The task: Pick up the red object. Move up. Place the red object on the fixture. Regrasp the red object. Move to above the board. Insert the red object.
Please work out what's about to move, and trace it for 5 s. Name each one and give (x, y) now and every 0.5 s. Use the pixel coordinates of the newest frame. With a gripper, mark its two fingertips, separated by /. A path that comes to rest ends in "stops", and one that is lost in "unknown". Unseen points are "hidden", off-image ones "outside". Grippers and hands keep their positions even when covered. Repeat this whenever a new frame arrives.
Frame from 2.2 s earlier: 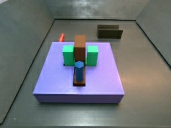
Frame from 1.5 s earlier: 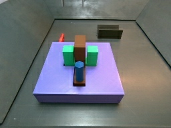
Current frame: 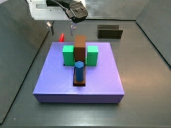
red peg: (61, 40) (61, 40) (61, 40) (61, 40) (61, 40) (61, 40) (61, 40) (60, 40) (60, 41) (60, 36) (61, 29)
gripper: (72, 35)/(53, 35) (70, 38)/(52, 38) (70, 43)/(52, 42) (70, 45)/(52, 45) (69, 45)/(52, 45) (68, 46)/(51, 45) (63, 46)/(55, 46) (63, 47)/(55, 47) (63, 47)/(55, 47) (62, 44)/(54, 43) (62, 35)/(54, 34)

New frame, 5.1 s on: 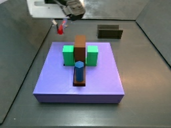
red peg: (61, 28) (72, 26) (83, 23) (92, 19) (102, 16) (107, 14) (108, 23) (108, 27) stops
gripper: (65, 33)/(56, 33) (75, 30)/(67, 30) (87, 26)/(79, 26) (97, 22)/(88, 22) (106, 16)/(98, 17) (112, 13)/(104, 14) (114, 24)/(106, 25) (117, 27)/(100, 28) (117, 25)/(100, 27) (122, 19)/(105, 21) (119, 14)/(102, 18)

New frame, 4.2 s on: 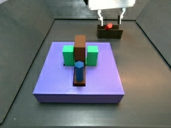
gripper: (119, 23)/(102, 25) (122, 16)/(104, 18) (117, 14)/(100, 17) (114, 13)/(96, 15) (116, 13)/(99, 15) (118, 20)/(101, 22) (117, 24)/(100, 26) (116, 27)/(100, 28) (116, 26)/(99, 27) (115, 26)/(99, 27) (111, 26)/(103, 27)

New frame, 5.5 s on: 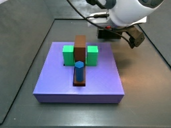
red peg: (108, 26) (109, 26) (109, 26) hidden hidden hidden hidden (82, 0) (82, 3) (83, 10) (83, 19)
gripper: (111, 26)/(104, 26) (112, 25)/(104, 26) (112, 24)/(104, 25) outside outside outside outside outside outside (89, 0)/outside (89, 15)/(77, 14)

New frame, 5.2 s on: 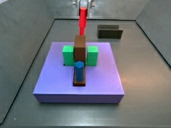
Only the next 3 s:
red peg: (83, 23) (82, 27) (82, 31) (82, 32) (83, 34) (83, 38) (82, 42)
gripper: (89, 15)/(77, 14) (88, 20)/(76, 19) (88, 24)/(76, 23) (88, 25)/(76, 24) (89, 27)/(78, 26) (89, 31)/(78, 29) (88, 36)/(77, 34)

